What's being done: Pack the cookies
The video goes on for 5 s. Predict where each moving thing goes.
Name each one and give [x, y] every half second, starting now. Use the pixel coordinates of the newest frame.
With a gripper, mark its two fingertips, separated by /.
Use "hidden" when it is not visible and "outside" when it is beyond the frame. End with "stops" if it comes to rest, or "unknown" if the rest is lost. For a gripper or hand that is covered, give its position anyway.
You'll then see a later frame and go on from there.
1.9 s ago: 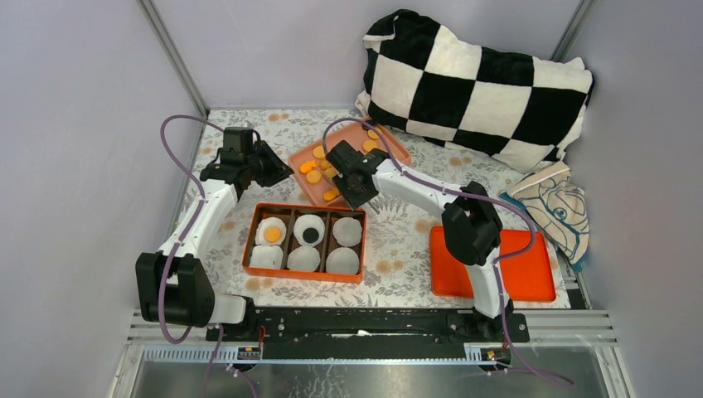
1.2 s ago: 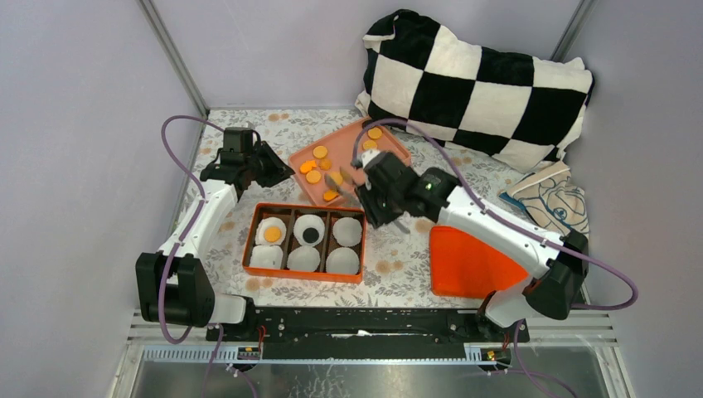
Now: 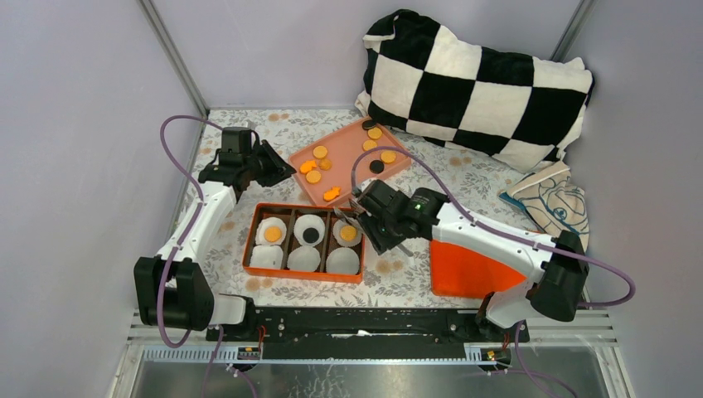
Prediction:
metal tongs: [376, 232] [379, 192] [382, 167] [379, 168] [378, 168] [363, 184] [323, 236] [308, 255] [304, 262] [332, 209] [350, 187]
round yellow cookie: [370, 146] [370, 146] [370, 146] [370, 146] [363, 146] [333, 161] [289, 219] [272, 246] [267, 261] stops
robot's left gripper: [291, 172]/[295, 170] [292, 173]/[295, 170] [292, 173]/[296, 171] [293, 174]/[296, 171] [293, 174]/[297, 171] [276, 163]/[279, 160] [257, 153]/[260, 150] stops
robot's right gripper: [376, 247]/[388, 239] [377, 195]/[393, 188] [376, 179]/[392, 174] [382, 177]/[397, 172] [382, 179]/[391, 176] [352, 204]/[361, 198] [323, 255]/[330, 246] [314, 271]/[320, 263] [311, 272]/[319, 260] [321, 229]/[331, 217] [348, 196]/[360, 188]

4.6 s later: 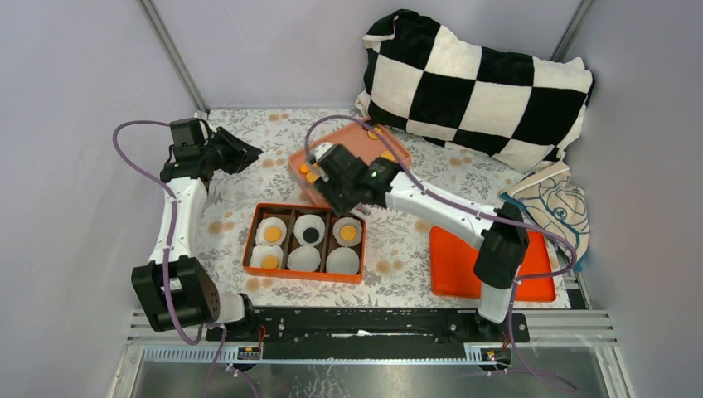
metal tongs: [339, 194] [354, 185] [347, 171] [343, 169] [346, 167] [345, 199] [343, 238] [341, 270] [338, 265] [334, 232] [339, 191]
round yellow cookie: hidden [320, 152] [322, 150] [323, 148] [326, 147] [319, 182] [310, 223] [303, 259] stops
robot's right gripper: [335, 207]/[346, 197] [352, 198]/[363, 190] [346, 178]/[357, 171] [346, 184]/[354, 179] [348, 182]/[356, 177] [353, 193]/[362, 187] [352, 260]/[360, 252] [349, 284]/[355, 275] [345, 280]/[354, 269] [339, 239]/[352, 227] [344, 204]/[357, 195]

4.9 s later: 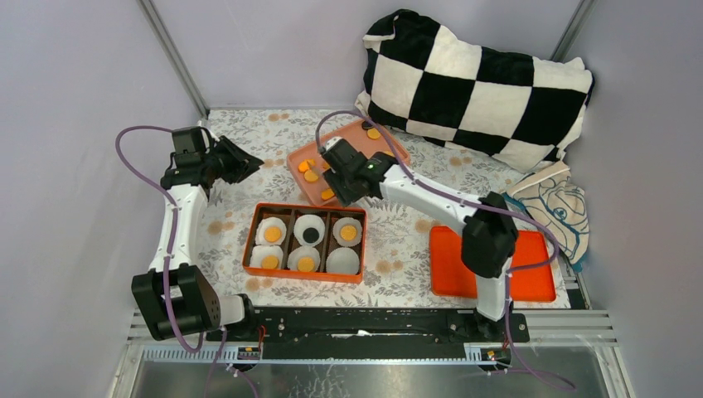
metal tongs: [344, 188] [339, 192] [339, 193] [356, 211] [377, 253] [378, 264] [380, 269] [385, 258] [409, 200] [413, 191] [414, 185]
round yellow cookie: [311, 175] [313, 174] [315, 174] [327, 191] [344, 235] [344, 244] [344, 252] stops
robot's right gripper: [345, 198]/[358, 189] [341, 210]/[353, 200] [339, 206]/[347, 200] [358, 196]/[367, 189] [380, 271]/[389, 264] [381, 283]/[390, 276] [380, 286]/[390, 278] [384, 275]/[388, 272] [406, 202]/[412, 201] [421, 200]/[426, 199] [406, 190]/[428, 190]

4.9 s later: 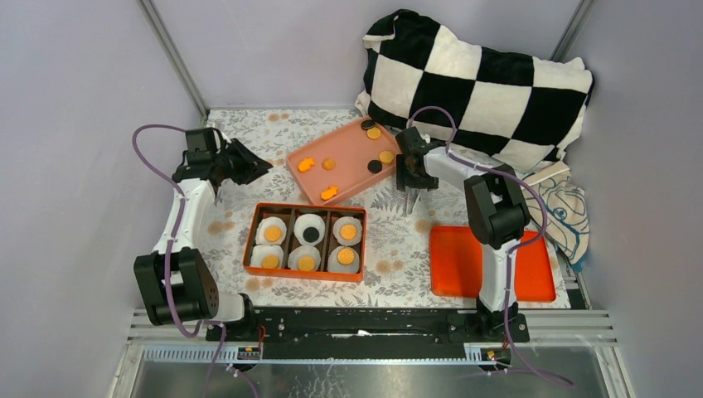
orange lid: [491, 264] [491, 264] [491, 264] [471, 255] [433, 237] [421, 234] [426, 235] [438, 227] [434, 218] [422, 211] [417, 208]
robot's left gripper: [269, 168]/[272, 164] [277, 168]/[280, 164] [286, 168]/[289, 165] [308, 179]/[313, 176] [368, 207]/[376, 204] [383, 215]/[391, 213] [400, 216]/[401, 215] [407, 206]/[408, 206] [403, 198]/[405, 197] [391, 194]/[393, 193] [386, 195]/[388, 194]
robot's right gripper: [406, 189]/[427, 189] [421, 206]/[440, 206] [425, 258]/[437, 259] [426, 267]/[426, 267] [396, 254]/[396, 254] [389, 254]/[389, 254] [388, 251]/[388, 251] [378, 246]/[392, 234] [395, 248]/[407, 238] [394, 246]/[406, 235] [399, 235]/[405, 231]

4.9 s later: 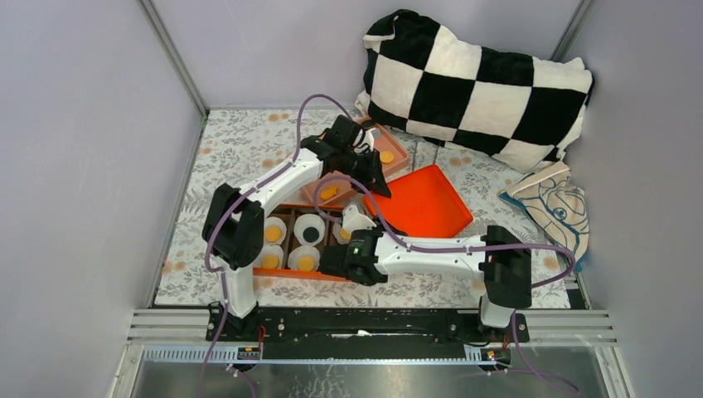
orange compartment box: [305, 242] [305, 242] [305, 242] [305, 242] [305, 242] [305, 242] [307, 239] [314, 230] [321, 221] stops
orange lid: [418, 210] [413, 201] hidden [334, 185] [332, 187] [387, 169] [440, 159] [432, 168] [406, 177] [363, 188] [320, 199]
pink tray: [348, 163] [348, 163] [348, 163] [348, 163] [348, 163] [348, 163] [347, 161] [342, 156] stops
round yellow cookie: [348, 232] [348, 232] [348, 232] [348, 232] [348, 232] [348, 232] [349, 229] [352, 216] [354, 202] hidden hidden
round yellow cookie: [269, 263] [269, 263] [269, 263] [269, 263] [269, 263] [270, 262] [273, 260] [281, 253] [290, 246] stops
round yellow cookie: [305, 264] [305, 264] [305, 264] [305, 264] [305, 264] [305, 264] [308, 261] [316, 249] [323, 239] stops
round yellow cookie: hidden hidden [345, 256] [345, 256] [345, 256] [345, 256] [347, 253] [353, 239] [359, 224] stops
robot's left gripper: [388, 194]/[389, 194] [381, 174]/[389, 171] [302, 96]/[302, 96] [270, 149]/[270, 149] [261, 163]/[261, 163] [301, 208]/[301, 208] [321, 208]/[321, 208] [327, 197]/[327, 197] [332, 170]/[332, 170] [297, 150]/[297, 150] [293, 172]/[293, 172]
robot's right gripper: [395, 241]/[405, 233] [401, 224]/[404, 222] [385, 201]/[390, 199] [356, 192]/[359, 191] [342, 202]/[343, 202] [419, 159]/[423, 159] [442, 176]/[446, 176] [441, 178]/[445, 178] [422, 183]/[426, 182] [346, 192]/[348, 192] [346, 191]/[347, 192]

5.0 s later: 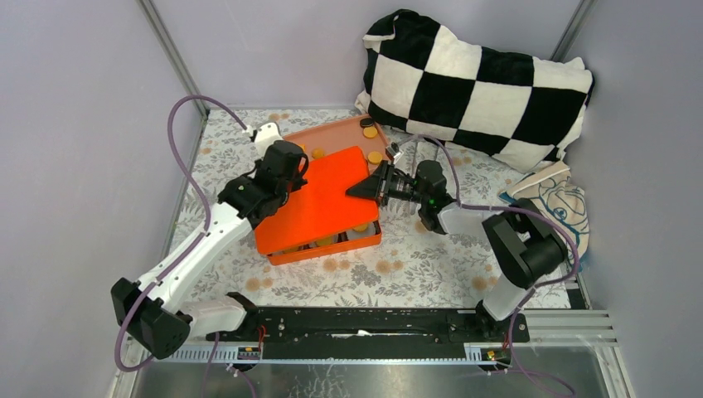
orange lid: [317, 200] [321, 212] [325, 202] [320, 202] [315, 213] [317, 213] [325, 210] stops
robot's left gripper: [294, 173]/[294, 173] [295, 179]/[295, 179] [292, 187]/[292, 187] [292, 186]/[292, 186] [289, 192]/[289, 192] [290, 195]/[290, 195] [297, 212]/[297, 212] [299, 231]/[299, 231] [301, 231]/[301, 231] [304, 226]/[304, 226] [260, 232]/[260, 232]
robot's right gripper: [346, 192]/[346, 193] [352, 199]/[352, 201] [359, 193]/[359, 195] [350, 191]/[350, 192] [341, 203]/[341, 204] [346, 199]/[347, 200] [357, 200]/[358, 202] [359, 194]/[361, 202] [374, 194]/[385, 201] [395, 193]/[407, 198] [404, 179]/[404, 180]

